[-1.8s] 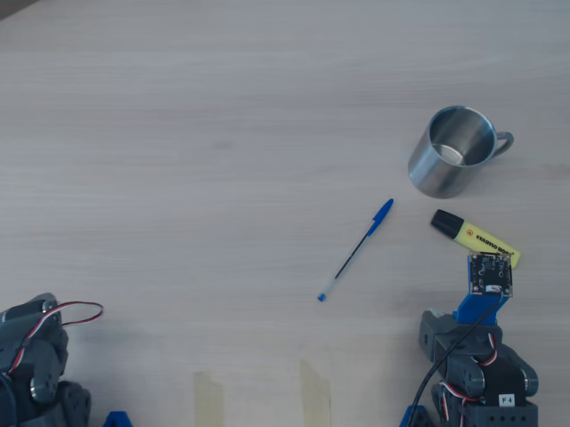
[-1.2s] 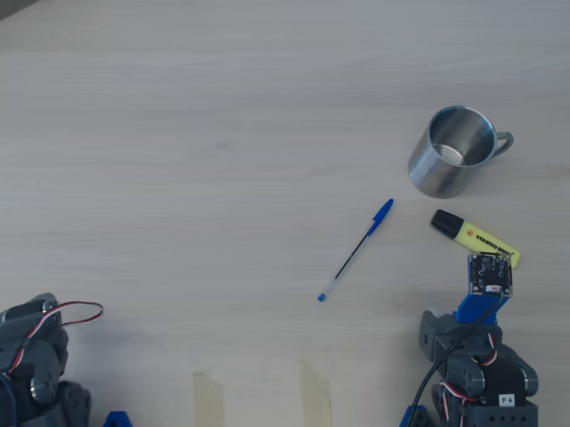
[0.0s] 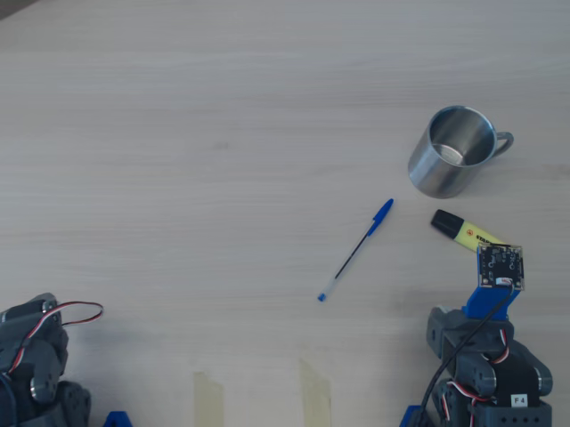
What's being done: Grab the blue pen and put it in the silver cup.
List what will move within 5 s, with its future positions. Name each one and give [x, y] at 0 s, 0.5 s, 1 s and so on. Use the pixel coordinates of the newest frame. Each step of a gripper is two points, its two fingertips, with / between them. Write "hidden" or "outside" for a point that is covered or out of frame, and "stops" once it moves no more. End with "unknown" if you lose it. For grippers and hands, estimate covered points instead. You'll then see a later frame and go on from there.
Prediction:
gripper: [441, 295]/[441, 295] [440, 283]/[440, 284] [418, 266]/[427, 277] [388, 248]/[396, 260] [373, 230]/[383, 247] [375, 213]/[385, 233] [391, 228]/[400, 249] [370, 225]/[381, 244] [363, 228]/[374, 247] stops

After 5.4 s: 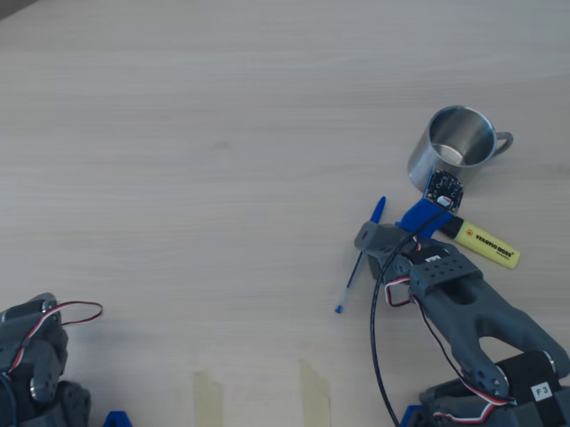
blue ballpoint pen: [361, 254] [360, 245] [360, 235] [360, 219] [360, 192] [361, 165] [394, 139] [429, 117] [464, 108] [493, 106] [518, 104]
gripper: [367, 235]/[368, 237] [366, 235]/[367, 237] [367, 221]/[369, 223] [364, 188]/[365, 191] [367, 171]/[368, 173] [373, 136]/[374, 138] [406, 112]/[407, 113] [438, 96]/[440, 96] [476, 91]/[477, 92] [527, 85]/[529, 86] outside

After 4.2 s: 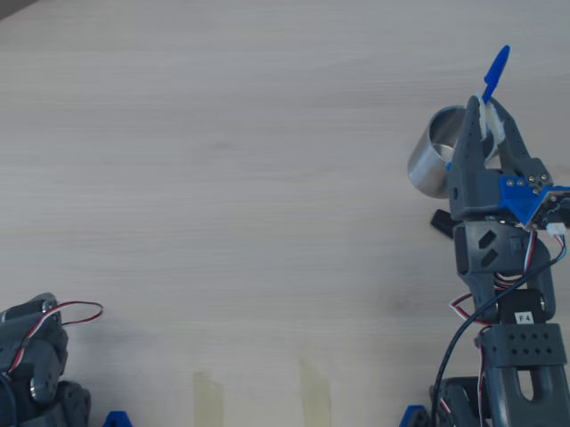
blue ballpoint pen: [478, 107] [503, 105] [528, 103] [531, 91] [508, 72] [494, 68] [488, 71] [484, 77] [480, 82] [477, 95] [474, 106]
gripper: [492, 90]/[494, 91] [555, 88]/[557, 89] outside [547, 69]/[549, 71] [517, 49]/[518, 50] [502, 51]/[503, 53] [502, 46]/[503, 48] [503, 51]/[505, 52] [494, 58]/[496, 59] [482, 71]/[483, 72] [487, 89]/[489, 91]

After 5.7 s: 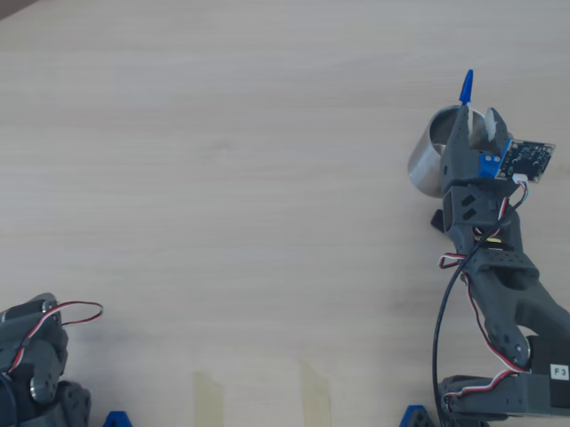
gripper: [477, 97]/[484, 105] [488, 77]/[496, 84] [507, 70]/[515, 78] [514, 83]/[524, 94] [506, 116]/[516, 128] [491, 155]/[500, 167] [482, 186]/[489, 198] [459, 220]/[467, 233] [439, 263]/[449, 277] [434, 298]/[440, 307] [433, 302]/[434, 303]

